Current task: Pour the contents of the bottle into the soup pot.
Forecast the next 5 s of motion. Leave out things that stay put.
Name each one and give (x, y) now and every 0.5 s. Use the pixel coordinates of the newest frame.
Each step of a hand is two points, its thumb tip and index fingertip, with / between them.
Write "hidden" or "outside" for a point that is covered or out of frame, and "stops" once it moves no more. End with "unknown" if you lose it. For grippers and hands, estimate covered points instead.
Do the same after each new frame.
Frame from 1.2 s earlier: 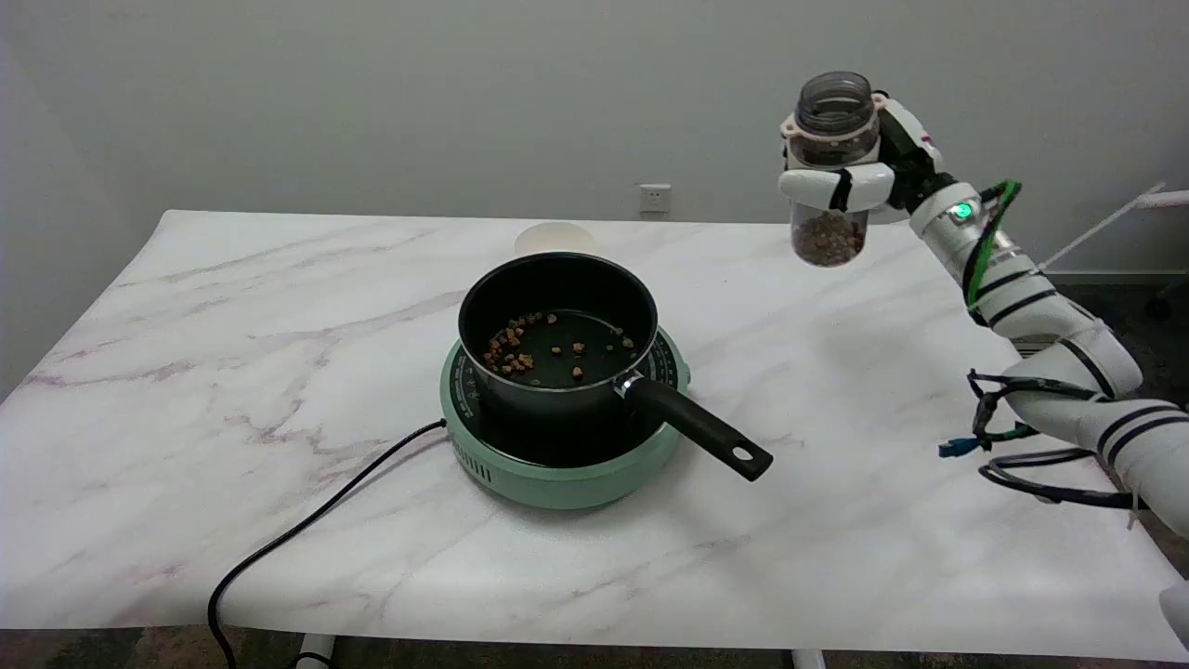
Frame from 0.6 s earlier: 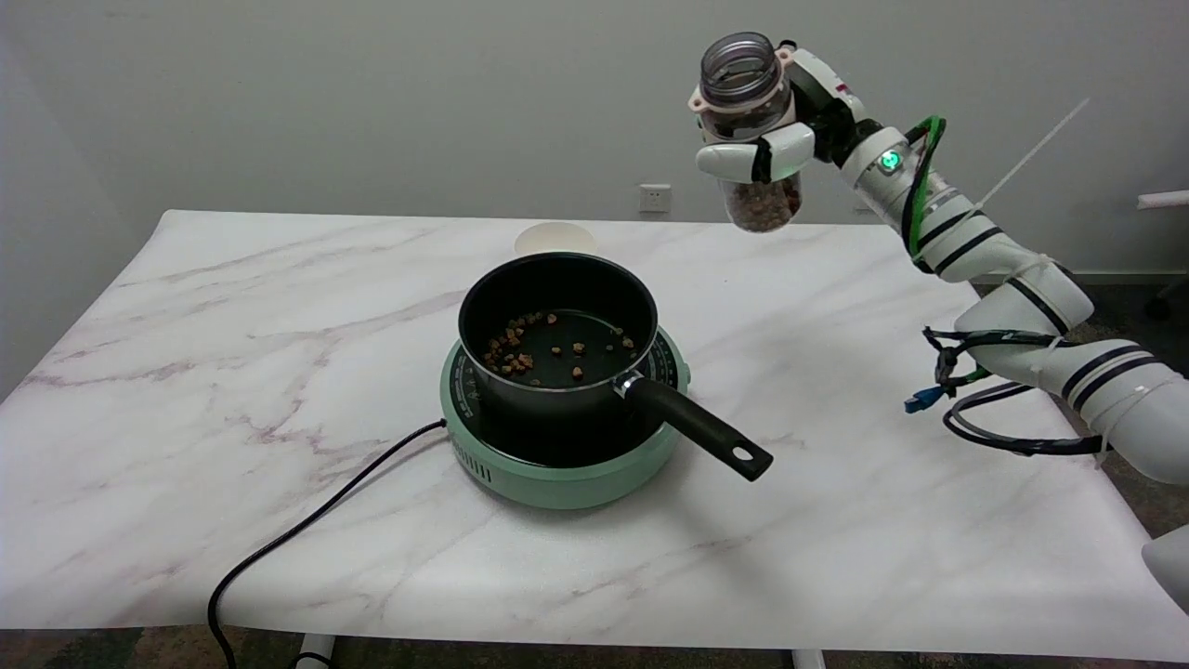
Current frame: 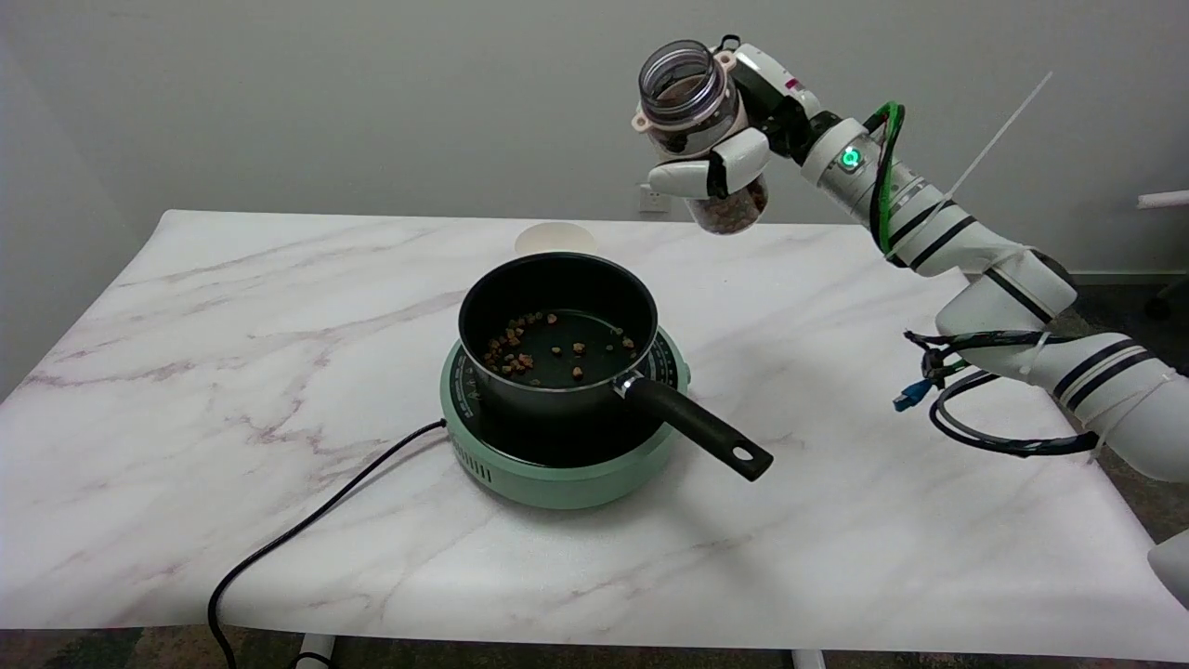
clear plastic bottle: (704, 138) (682, 161) (670, 186) (660, 212) (661, 223) (663, 216) (665, 201) (669, 190) (670, 178) (671, 168) (671, 159)
white robot hand: (652, 178)/(654, 130) (630, 212)/(628, 152) (620, 247)/(611, 171) (613, 282)/(596, 190) (622, 299)/(600, 193) (632, 295)/(604, 191) (637, 284)/(600, 186) (643, 275)/(596, 180) (648, 267)/(594, 172) (651, 260)/(591, 166) (653, 253)/(587, 160)

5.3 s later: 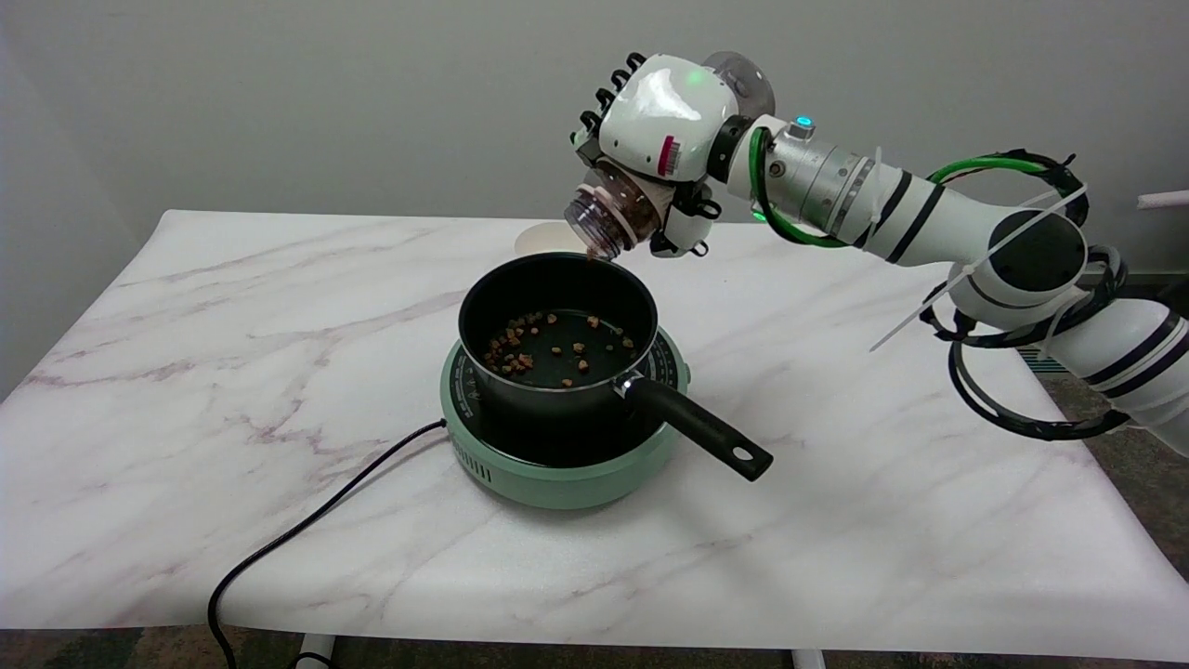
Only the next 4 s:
clear plastic bottle: (671, 154) (671, 150) (672, 150) (675, 146) (677, 133) (676, 123) (674, 119) (674, 121) (671, 128)
white robot hand: (654, 249)/(585, 156) (655, 245)/(585, 153) (658, 245)/(586, 156) (662, 241)/(589, 156) (667, 229)/(589, 148) stops

